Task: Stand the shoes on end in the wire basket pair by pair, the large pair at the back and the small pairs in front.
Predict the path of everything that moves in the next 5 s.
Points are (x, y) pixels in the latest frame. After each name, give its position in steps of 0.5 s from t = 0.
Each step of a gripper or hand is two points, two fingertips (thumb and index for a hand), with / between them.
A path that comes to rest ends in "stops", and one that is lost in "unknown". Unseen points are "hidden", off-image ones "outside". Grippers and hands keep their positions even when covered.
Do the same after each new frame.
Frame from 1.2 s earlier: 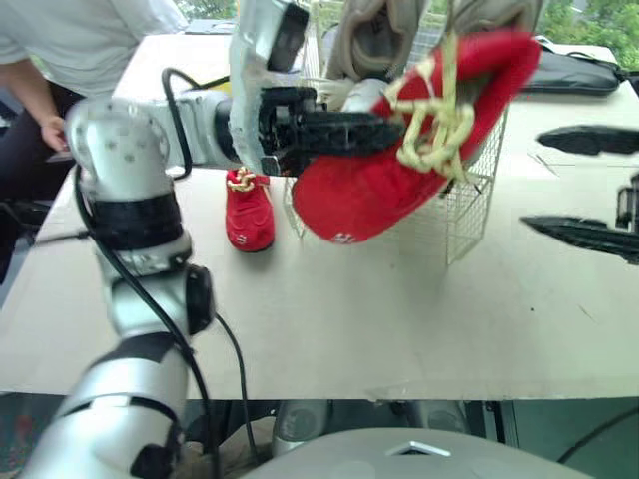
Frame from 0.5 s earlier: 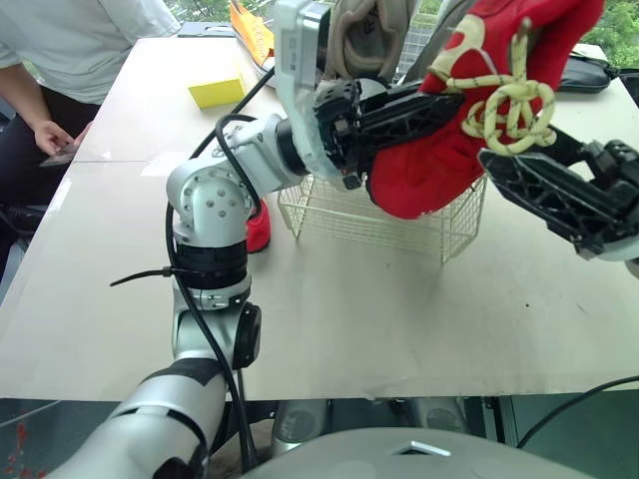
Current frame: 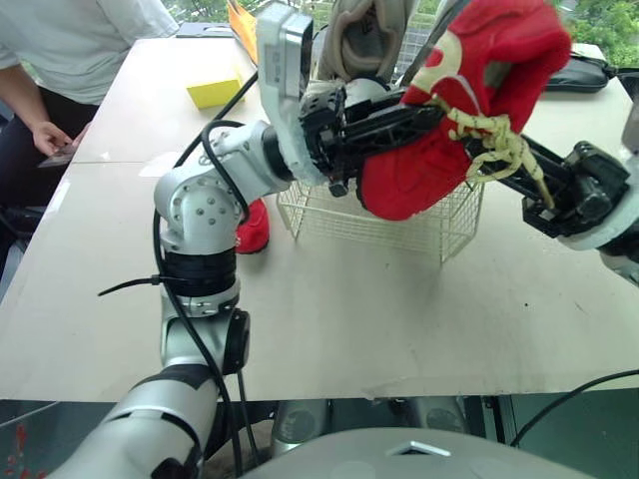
small red shoe with yellow laces: (466, 108) (464, 138) (456, 163) (441, 182) (435, 190) stops
small red shoe with yellow laces: (247, 203) (247, 203) (247, 203) (247, 203) (247, 203) (247, 203) (237, 185) (222, 155) (228, 127) (322, 109) (359, 140)
left gripper: (444, 112)/(433, 102) (366, 207)/(355, 174) (317, 265)/(306, 218) (312, 267)/(301, 222) (255, 208)/(237, 186) (231, 187)/(218, 183) (231, 188)/(224, 185) (218, 168)/(211, 164) (223, 149)/(217, 144) (306, 136)/(298, 124) (336, 160)/(326, 145)
right gripper: (463, 146)/(479, 124) (473, 167)/(483, 143) (474, 191)/(489, 162) (461, 221)/(497, 179) (465, 259)/(504, 187) (455, 291)/(483, 202) (451, 301)/(474, 212) (462, 301)/(487, 214) (480, 298)/(508, 214) (531, 282)/(566, 209) (536, 280)/(572, 208)
human hand on the left: (72, 142)/(61, 152) (74, 141)/(63, 151) (73, 141)/(63, 151) (69, 141)/(59, 152) (65, 142)/(56, 155) (70, 138)/(59, 151) (75, 134)/(65, 146) (78, 132)/(68, 144) (80, 131)/(70, 143) (82, 135)/(69, 147) (84, 135)/(72, 148)
human hand on the right: (74, 144)/(79, 150) (76, 142)/(80, 149) (77, 139)/(80, 148) (78, 133)/(79, 146) (75, 133)/(77, 146) (78, 131)/(79, 144) (84, 126)/(85, 140) (90, 121)/(91, 137) (93, 119)/(94, 135) (91, 126)/(92, 141) (94, 128)/(94, 142)

